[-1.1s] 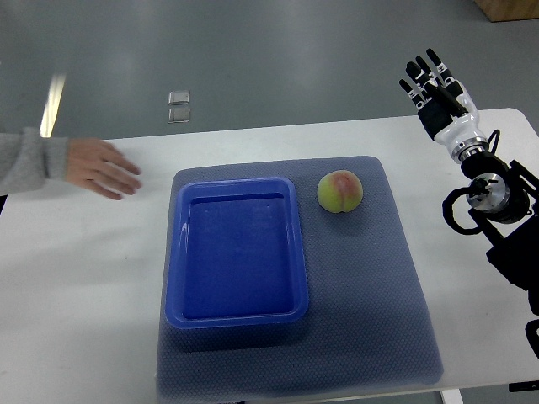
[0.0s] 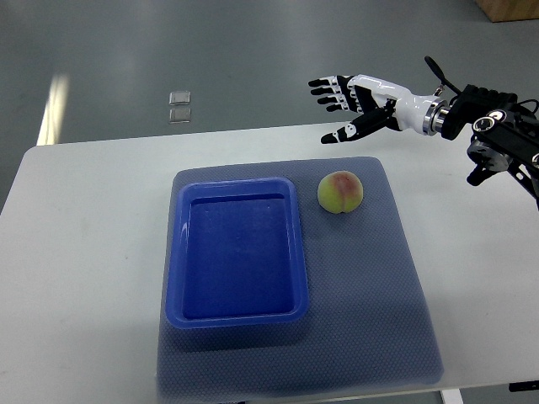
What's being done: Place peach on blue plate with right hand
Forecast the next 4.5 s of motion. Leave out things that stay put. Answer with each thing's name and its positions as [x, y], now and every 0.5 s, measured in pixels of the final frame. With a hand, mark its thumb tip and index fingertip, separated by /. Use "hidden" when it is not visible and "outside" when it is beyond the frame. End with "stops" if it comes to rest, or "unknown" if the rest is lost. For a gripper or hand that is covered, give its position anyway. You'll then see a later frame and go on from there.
yellow-red peach: [340, 192] [340, 192] [340, 192] [337, 194] [337, 160] [347, 82] [218, 173] [215, 236] [218, 242] [221, 246]
right robot hand: [323, 141]/[309, 83] [361, 179]/[335, 135] [350, 205]/[324, 162] [336, 207]/[319, 176] [334, 173]/[316, 144] [348, 102]/[317, 66] [219, 191]/[189, 160] [214, 253]/[189, 225] [225, 230]/[189, 188] [243, 160]/[213, 102]

